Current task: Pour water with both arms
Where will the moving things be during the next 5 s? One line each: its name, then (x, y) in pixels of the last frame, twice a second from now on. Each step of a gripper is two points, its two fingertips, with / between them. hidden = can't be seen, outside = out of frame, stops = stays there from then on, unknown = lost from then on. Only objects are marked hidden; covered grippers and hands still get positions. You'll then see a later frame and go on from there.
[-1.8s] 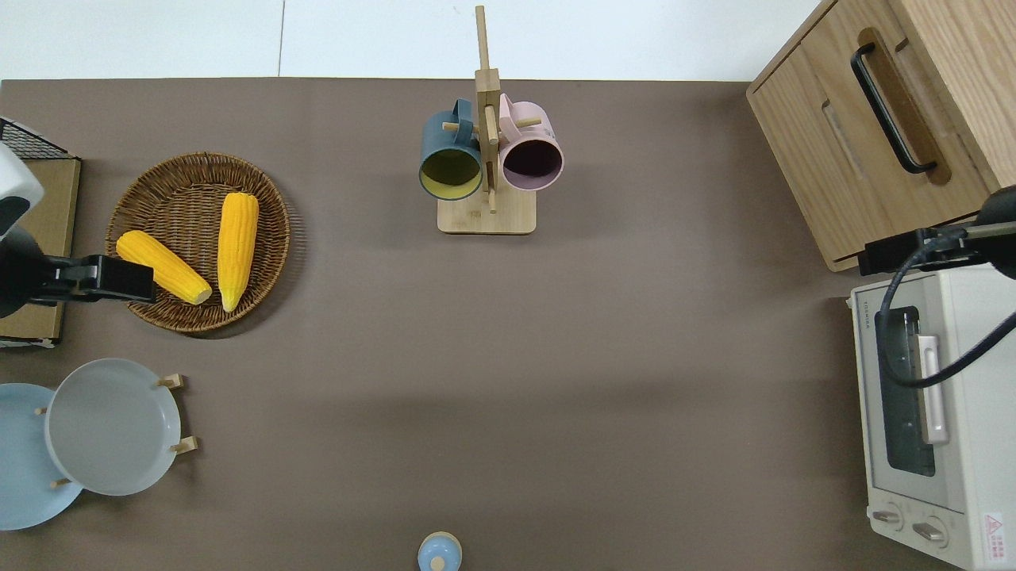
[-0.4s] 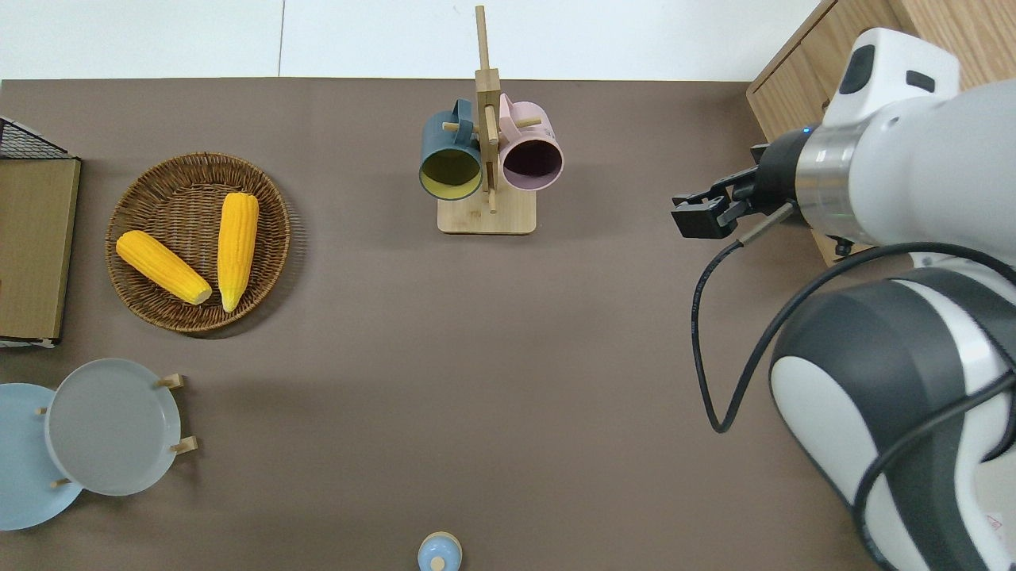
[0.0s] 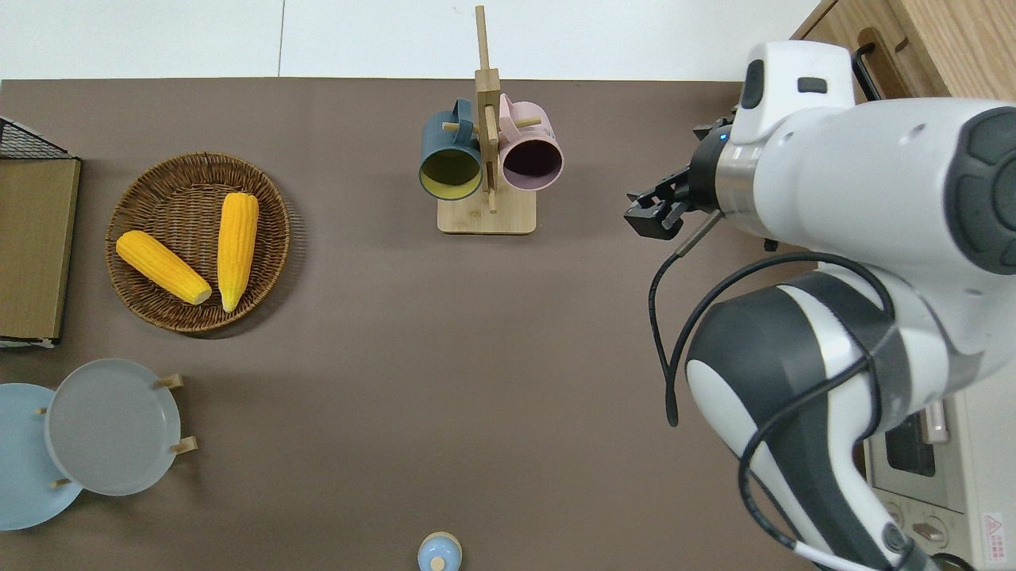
right gripper: (632, 227)/(629, 208) (591, 226)/(598, 210) (560, 218)/(572, 205) (546, 202)/(565, 196) (541, 190)/(565, 190) (538, 182)/(564, 186) (535, 174)/(564, 181) (536, 169)/(561, 178) (539, 169)/(558, 178) stops

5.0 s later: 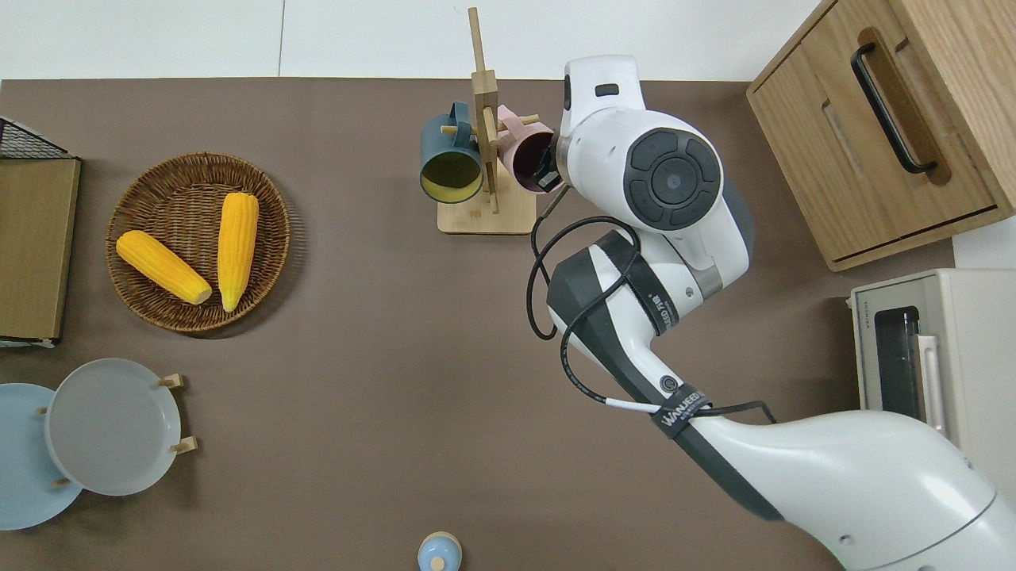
pink mug: (530, 151) (530, 151) (530, 151) (532, 150) (533, 149) (540, 147) (563, 145) (620, 151) (659, 185) (647, 237) (550, 278)
right gripper: (544, 167)/(559, 174) (544, 167)/(559, 174) (544, 167)/(559, 174) (546, 165)/(561, 173) (548, 164)/(563, 172) (556, 162)/(570, 170) (579, 159)/(594, 167) (640, 161)/(654, 169) (684, 189)/(698, 195) (675, 235)/(690, 240) (575, 277)/(591, 285)

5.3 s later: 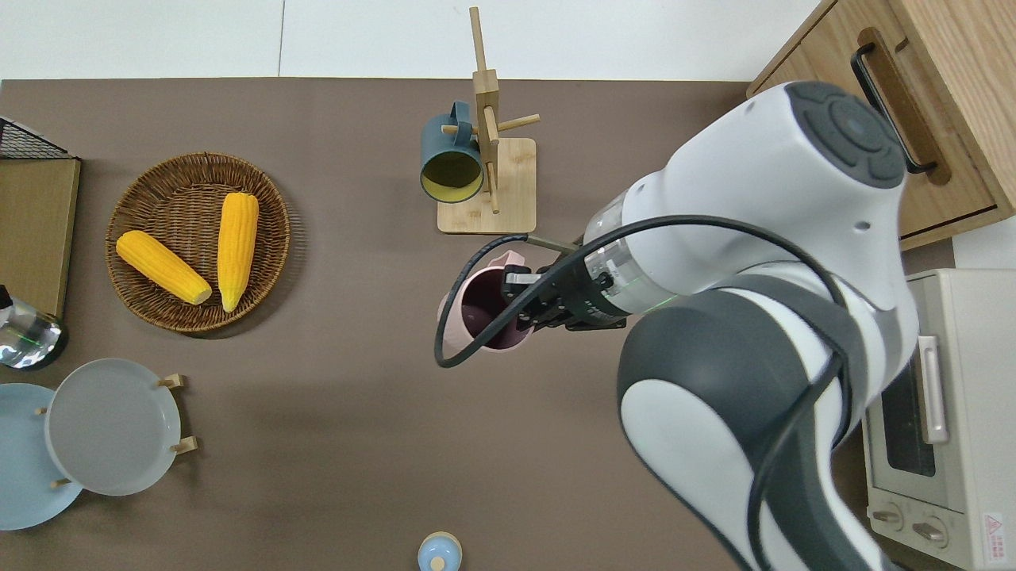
pink mug: (486, 306) (410, 323) (359, 327) (319, 347) (314, 347) stops
white and clear water bottle: (3, 317) (38, 324) (52, 332) (39, 349) (51, 349) (71, 353) (116, 363) (168, 375) (206, 383) (226, 390) (245, 394)
left gripper: (3, 314)/(8, 290) (67, 337)/(73, 307) (92, 349)/(97, 319) (79, 370)/(85, 340) (92, 371)/(98, 343) (115, 374)/(121, 345) (160, 386)/(164, 357) (211, 400)/(213, 370) (248, 408)/(248, 378) (269, 414)/(266, 384) (286, 415)/(283, 388)
right gripper: (508, 305)/(525, 314) (429, 320)/(447, 331) (370, 325)/(389, 335) (328, 347)/(344, 355) (322, 347)/(338, 355) (310, 335)/(336, 346) (385, 299)/(408, 310) (482, 257)/(499, 266) (613, 252)/(626, 264) (728, 247)/(737, 261) (773, 248)/(780, 263)

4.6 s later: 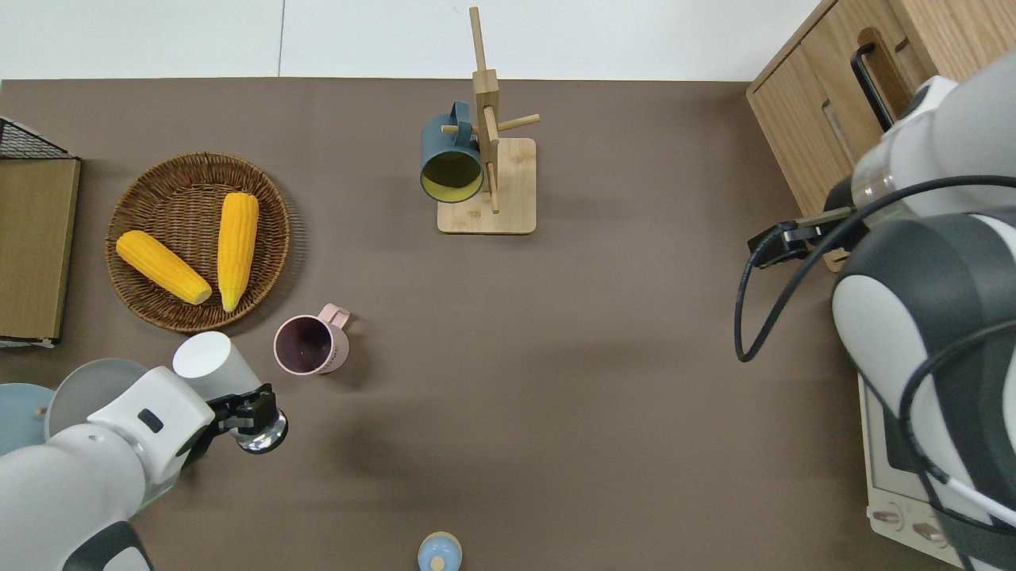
white and clear water bottle: (230, 392) (249, 395) (267, 398) (279, 399) stops
left gripper: (273, 416)/(270, 385) (289, 414)/(287, 388) (305, 413)/(303, 391) (316, 411)/(314, 393) (315, 408)/(313, 391) (314, 405)/(313, 389) (316, 416)/(315, 400) stops
right gripper: (751, 246)/(759, 260) (779, 249)/(785, 264) (807, 252)/(811, 267) (825, 254)/(828, 270) stops

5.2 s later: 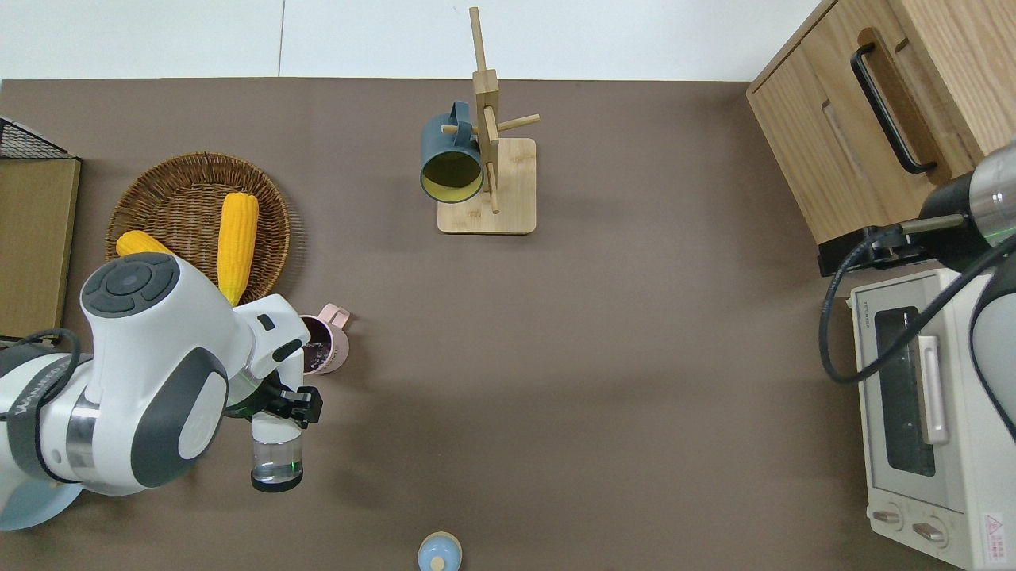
white and clear water bottle: (278, 406) (275, 409) (273, 409) (273, 409) (275, 404) (275, 407) (252, 398) (199, 354) (137, 306) (24, 247) (2, 232)
left gripper: (316, 419)/(317, 393) (313, 420)/(315, 393) (311, 420)/(313, 393) (311, 420)/(313, 392) (315, 412)/(315, 388) (316, 414)/(314, 394) (294, 408)/(293, 389) (244, 371)/(243, 346) (186, 325)/(184, 297) (62, 260)/(62, 230) outside

